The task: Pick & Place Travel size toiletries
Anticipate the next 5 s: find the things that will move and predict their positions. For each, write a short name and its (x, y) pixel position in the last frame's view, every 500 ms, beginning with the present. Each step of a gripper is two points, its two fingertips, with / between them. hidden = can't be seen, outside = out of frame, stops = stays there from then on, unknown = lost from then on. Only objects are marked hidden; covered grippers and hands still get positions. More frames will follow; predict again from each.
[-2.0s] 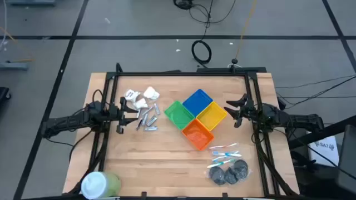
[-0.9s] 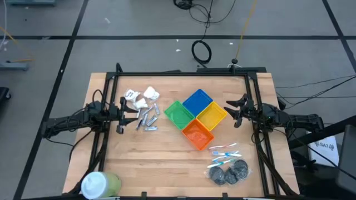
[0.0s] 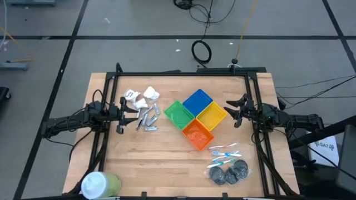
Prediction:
robot's right gripper: (223, 109)/(224, 104) (223, 109)/(224, 104) (223, 109)/(224, 104) (223, 109)/(224, 104) (223, 109)/(224, 104) (223, 109)/(224, 104) (224, 107)/(224, 104) (244, 121)/(239, 115) (220, 144)/(217, 134) (229, 144)/(229, 135) (227, 150)/(227, 141)

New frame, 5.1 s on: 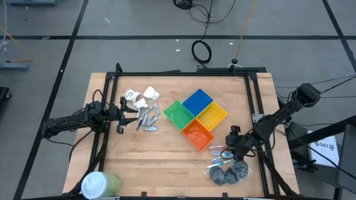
red and white toothbrush: (223, 146) (223, 146) (221, 144) (217, 139) (209, 124) (200, 102) (196, 99) (195, 99) (197, 101) (197, 99) (196, 97)
robot's right gripper: (227, 149)/(227, 141) (227, 147)/(227, 144) (229, 150)/(228, 149) (225, 147)/(225, 146) (212, 122)/(212, 122) (204, 98)/(204, 98) (199, 100)/(198, 99) (199, 98)/(199, 97) (199, 101)/(199, 97) (197, 106)/(197, 100) (202, 106)/(203, 101)

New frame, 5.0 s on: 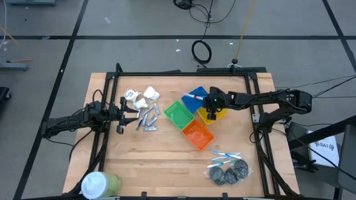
robot's right gripper: (202, 106)/(203, 101) (201, 99)/(202, 94) (201, 85)/(202, 82) (198, 92)/(199, 89) (198, 99)/(197, 96) (197, 107)/(197, 105) (204, 109)/(204, 108) (229, 100)/(229, 100) (222, 103)/(222, 103) (215, 98)/(215, 98) (214, 91)/(214, 91)

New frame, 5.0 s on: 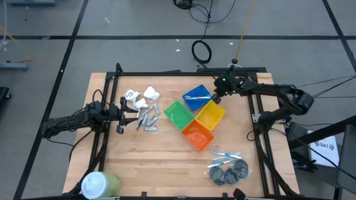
blue and white toothbrush: (228, 155) (228, 155) (228, 155) (228, 155) (228, 155) (228, 155) (228, 155) (228, 155) (228, 155) (226, 154) (222, 150)
robot's right gripper: (214, 91)/(214, 91) (207, 91)/(207, 91) (204, 93)/(204, 93) (218, 102)/(218, 102) (228, 147)/(228, 146) (238, 181)/(230, 173) (228, 159)/(227, 152) (229, 159)/(228, 153) (232, 159)/(231, 153) (233, 158)/(233, 157) (229, 155)/(229, 154)

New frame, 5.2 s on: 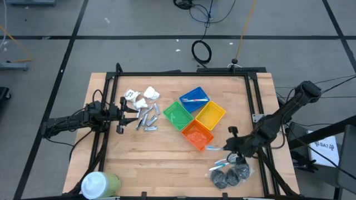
blue and white toothbrush: (220, 149) (206, 118) (192, 97) (193, 97) (194, 97) (195, 98) (195, 98) stops
robot's right gripper: (224, 149)/(224, 148) (209, 117)/(209, 117) (194, 97)/(194, 96) (193, 97)/(193, 97) (195, 95)/(195, 94) (197, 98)/(197, 96) (196, 100)/(196, 95) (202, 84)/(204, 78) (208, 86)/(211, 82) (203, 88)/(205, 83) (201, 87)/(202, 82)

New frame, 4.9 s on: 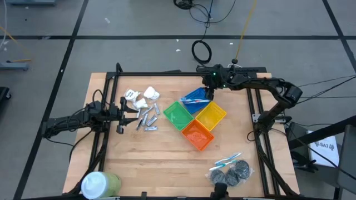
blue and white toothbrush: (228, 158) (228, 158) (228, 158) (228, 158) (228, 157) (227, 154) (218, 141) (202, 112) (194, 97) stops
robot's right gripper: (201, 88)/(203, 83) (213, 104)/(212, 98) (232, 148)/(230, 142) (229, 160)/(227, 154) (230, 157)/(228, 153) (229, 155)/(228, 152) (219, 147)/(219, 146) (201, 107)/(201, 106) (194, 99)/(194, 99) stops

